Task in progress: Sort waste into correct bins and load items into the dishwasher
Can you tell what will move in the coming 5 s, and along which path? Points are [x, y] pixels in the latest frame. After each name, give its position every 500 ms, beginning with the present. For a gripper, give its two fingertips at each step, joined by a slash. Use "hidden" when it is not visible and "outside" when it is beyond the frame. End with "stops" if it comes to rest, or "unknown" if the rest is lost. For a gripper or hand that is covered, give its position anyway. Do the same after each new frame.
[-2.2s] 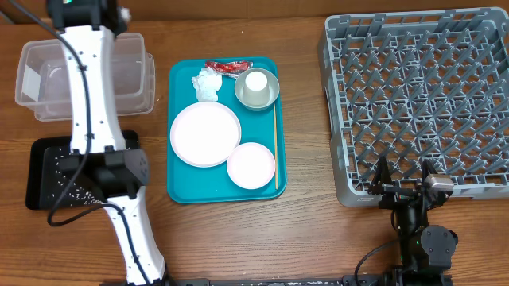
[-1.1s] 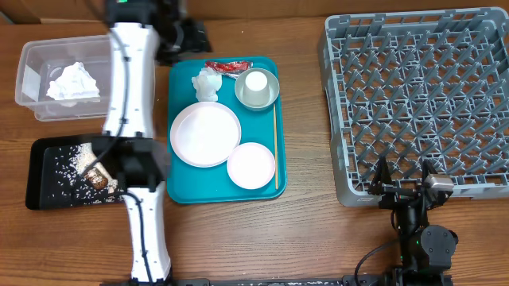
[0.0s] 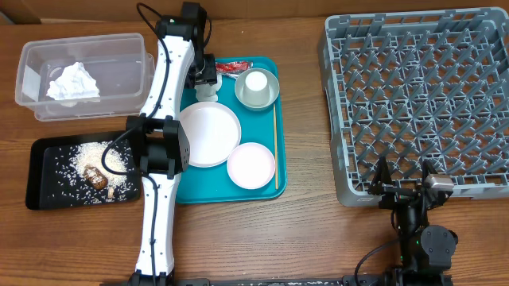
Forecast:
small crumpled white napkin: [207, 85] [203, 85] [199, 86] [150, 43] [92, 71] [119, 76] stops
robot's left gripper: [193, 86]/[211, 83] [201, 89]/[206, 88] [199, 79]/[199, 79] [143, 30]/[143, 30] [50, 70]/[85, 47] [119, 51]/[146, 31] [192, 34]/[219, 28] [211, 55]/[235, 39] [216, 78]/[235, 62] [212, 83]/[231, 66] [217, 78]/[221, 75]

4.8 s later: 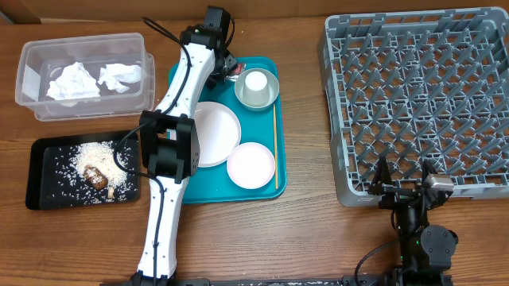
red foil wrapper: [226, 71] [222, 60] [174, 45] [108, 60] [103, 80] [100, 87] stops
robot's left gripper: [213, 81]/[225, 71] [218, 69]/[218, 68] [154, 28]/[154, 28] [67, 78]/[81, 60] [78, 94]/[102, 63] [37, 85]/[71, 43] [23, 135]/[64, 92] [10, 169]/[39, 122] [12, 178]/[33, 129] stops

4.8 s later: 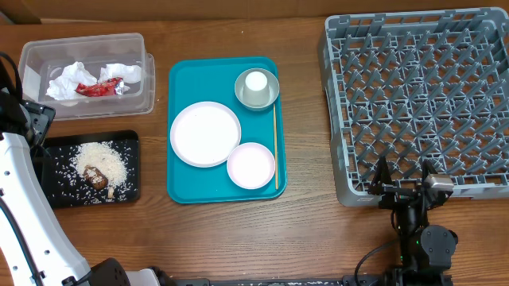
robot's right gripper: [382, 158]/[423, 162] [382, 158]/[423, 162] [383, 157]/[424, 161] [353, 170]/[377, 160] [379, 178]/[381, 156] [369, 118]/[384, 109] [250, 149]/[288, 137] [216, 184]/[251, 165] [206, 189]/[236, 173] [218, 186]/[240, 176] [226, 181]/[233, 178]

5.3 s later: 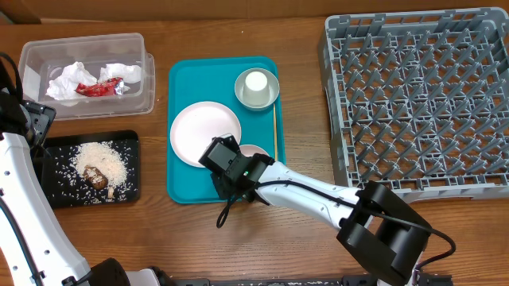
small pink bowl: [249, 167] [269, 151] [364, 80] [430, 85] [452, 89] [447, 94] [447, 101] [454, 110] [458, 115] [458, 118] [457, 121]
robot's right gripper: [229, 178]/[229, 178] [237, 170]/[237, 170] [351, 75]/[351, 75] [459, 71]/[459, 71] [458, 73]/[458, 74] [451, 78]/[451, 78] [464, 86]/[464, 86] [473, 95]/[473, 95] [481, 101]/[475, 120] outside [450, 84]/[450, 84]

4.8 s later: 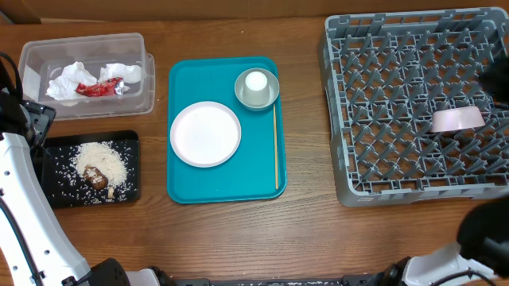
small pink bowl: [457, 120] [457, 124] [457, 127] [457, 130] [457, 130] [457, 130] [457, 130] [457, 130] [459, 132] [459, 136] [459, 137]
robot's right gripper: [472, 78]/[473, 78] [452, 105]/[452, 105] [467, 121]/[468, 121] [474, 110]/[475, 110] [465, 122]/[465, 122] [471, 146]/[471, 146] [471, 121]/[472, 123] [459, 115]/[459, 115] [465, 132]/[465, 132] [479, 143]/[479, 143] [405, 108]/[406, 109]

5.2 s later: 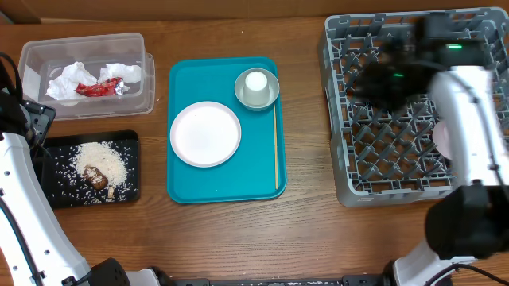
white cup: [256, 87] [256, 87] hidden hidden hidden hidden hidden hidden hidden [493, 102] [493, 102]
robot's right gripper: [338, 93]/[356, 101] [236, 100]/[274, 97] [231, 84]/[268, 83] [236, 77]/[272, 77] [239, 85]/[269, 84] [248, 84]/[269, 83] [267, 51]/[290, 53] [452, 32]/[474, 47] outside outside [498, 36]/outside

